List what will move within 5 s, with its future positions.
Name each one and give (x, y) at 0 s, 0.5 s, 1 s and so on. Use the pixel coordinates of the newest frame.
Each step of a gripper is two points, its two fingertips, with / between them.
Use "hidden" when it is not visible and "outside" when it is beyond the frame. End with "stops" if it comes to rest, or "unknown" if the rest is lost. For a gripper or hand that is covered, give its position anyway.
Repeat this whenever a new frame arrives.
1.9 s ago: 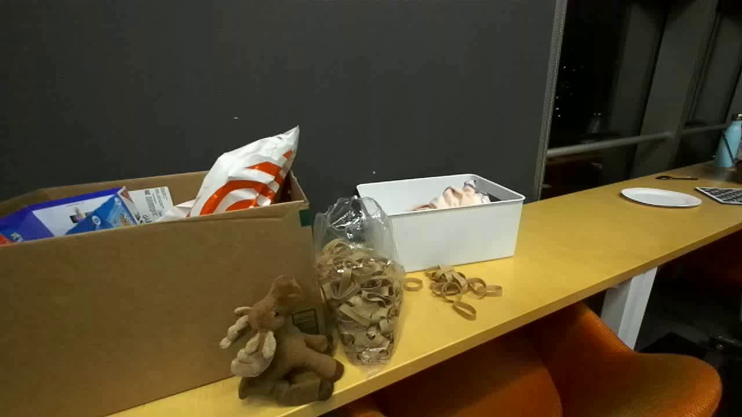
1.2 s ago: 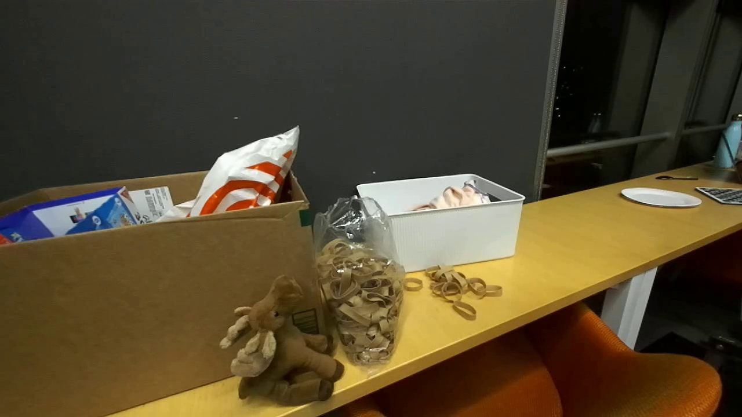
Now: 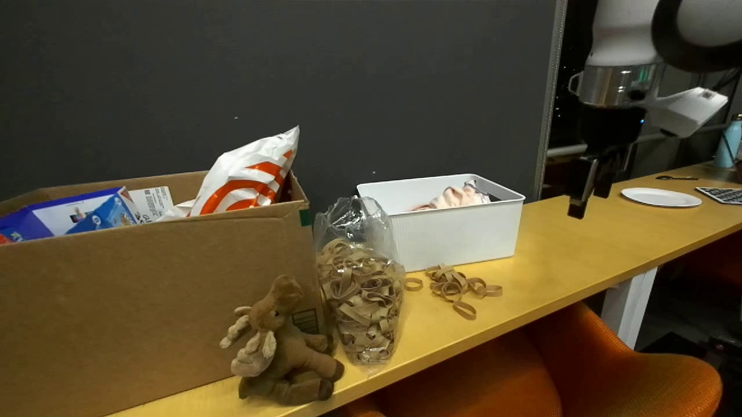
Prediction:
clump of tan rubber bands: (448, 283) (448, 283) (448, 283) (448, 283) (448, 284) (444, 281) (442, 272) (439, 227) (427, 197) (394, 188) (365, 187)
gripper: (600, 195)/(578, 215) (555, 220)/(523, 234) (518, 252)/(486, 264) (498, 268)/(468, 281) (476, 275)/(448, 289) (459, 284)/(446, 290) (448, 281)/(447, 282) (445, 236)/(443, 237) (436, 193)/(433, 194) (404, 204)/(402, 205) (368, 180)/(366, 181)

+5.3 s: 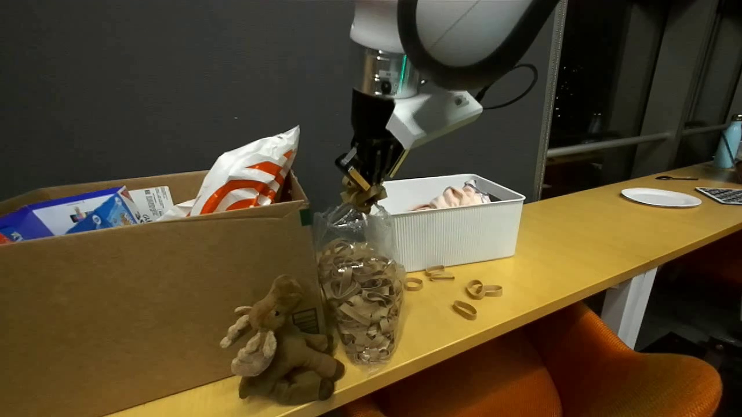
clump of tan rubber bands: (362, 195) (356, 203) (351, 211) (348, 243) (346, 251) stops
gripper: (371, 198)/(369, 199) (365, 216)/(362, 218) (358, 216)/(355, 218) (368, 205)/(344, 220) (377, 179)/(337, 201) (396, 159)/(357, 178) (493, 145)/(458, 157) (552, 179)/(518, 186) (535, 236)/(504, 247) (499, 238)/(471, 252) (476, 246)/(450, 261)

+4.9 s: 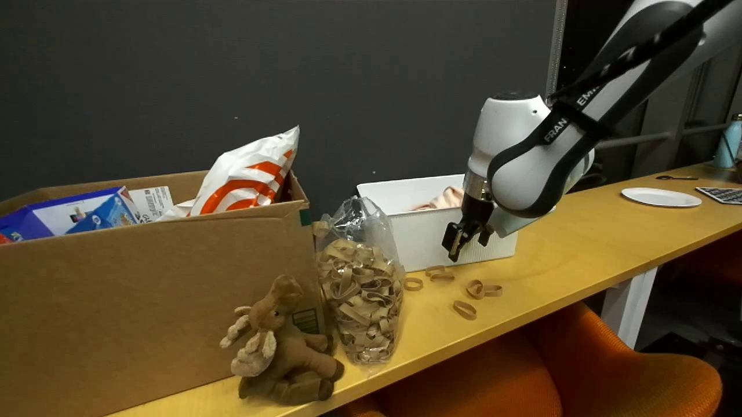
tan rubber band: (413, 284) (413, 284) (413, 284) (413, 284) (413, 284) (413, 284) (416, 282) (422, 279) (431, 281) (443, 277) (452, 278)
tan rubber band: (442, 277) (442, 277) (442, 277) (442, 277) (442, 277) (442, 277) (441, 277) (439, 278) (441, 277) (449, 275) (464, 281)
gripper: (481, 243)/(454, 258) (464, 256)/(438, 272) (456, 263)/(430, 280) (449, 261)/(423, 278) (447, 260)/(421, 278) (443, 267)/(417, 284) (433, 272)/(418, 283) (427, 276)/(426, 276) (435, 271)/(435, 272) (451, 261)/(451, 262) (460, 265)/(451, 270)

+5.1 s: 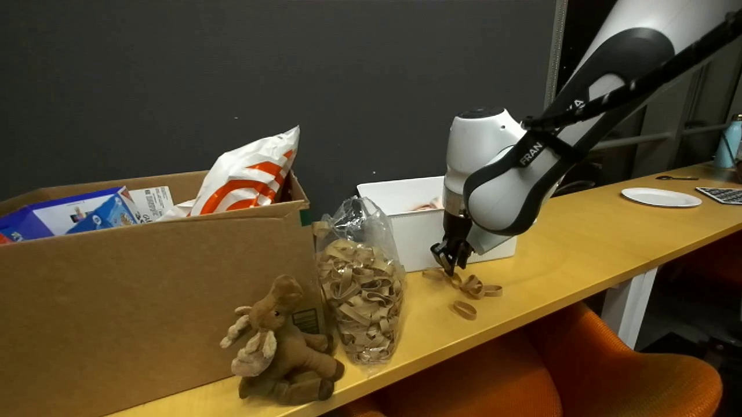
tan rubber band: (453, 279) (460, 280) (463, 278) (463, 274) (476, 265) (490, 264) (500, 268) (502, 282) (503, 297) stops
gripper: (461, 266)/(450, 273) (473, 269)/(449, 284) (463, 274)/(453, 280) (459, 274)/(458, 274) (471, 266)/(471, 266) (491, 260)/(490, 260) (499, 269)/(498, 269) (503, 274)/(490, 282) (504, 269)/(477, 287) (500, 276)/(469, 292) (507, 277)/(471, 287)

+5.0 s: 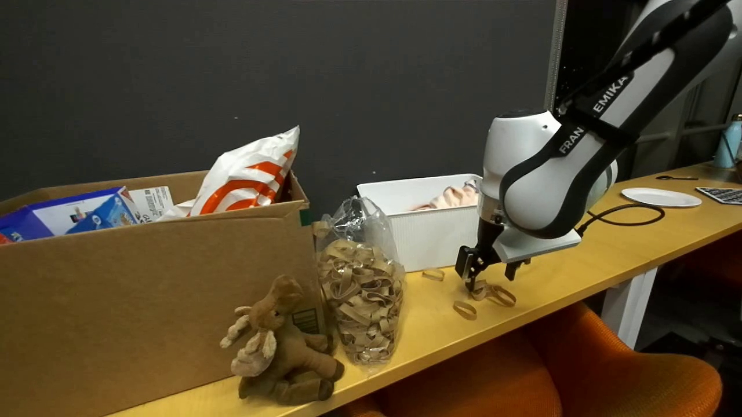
tan rubber band: (478, 286) (478, 286) (478, 286) (478, 286) (478, 285) (476, 284) (471, 277) (460, 229) (438, 187) (395, 189) (364, 198)
pair of tan rubber bands: (485, 291) (485, 291) (485, 291) (485, 291) (482, 291) (479, 289) (474, 281) (463, 232) (441, 190) (400, 191) (370, 200)
gripper: (507, 277)/(471, 287) (509, 278)/(468, 280) (512, 282)/(469, 281) (511, 287)/(470, 285) (494, 291)/(473, 290) (483, 289)/(481, 289) (478, 283)/(476, 283) (466, 241)/(464, 241) (446, 182)/(444, 182) (397, 195)/(396, 196) (367, 194)/(366, 195)

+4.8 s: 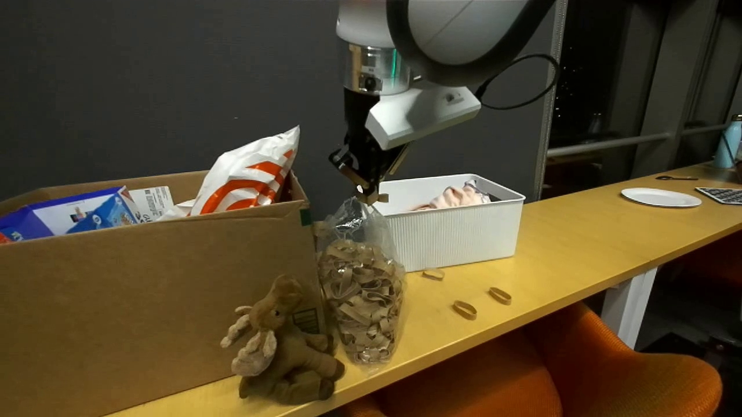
tan rubber band: (366, 196) (361, 202) (358, 216) (356, 240) (356, 250) stops
pair of tan rubber bands: (372, 197) (367, 203) (363, 217) (362, 243) (362, 253) stops
gripper: (372, 193)/(371, 194) (366, 196)/(364, 197) (365, 210)/(363, 211) (383, 201)/(358, 216) (400, 175)/(360, 199) (493, 151)/(454, 167) (587, 187)/(552, 198) (596, 237)/(567, 251) (568, 242)/(541, 257) (536, 259)/(511, 274) (513, 279)/(488, 295)

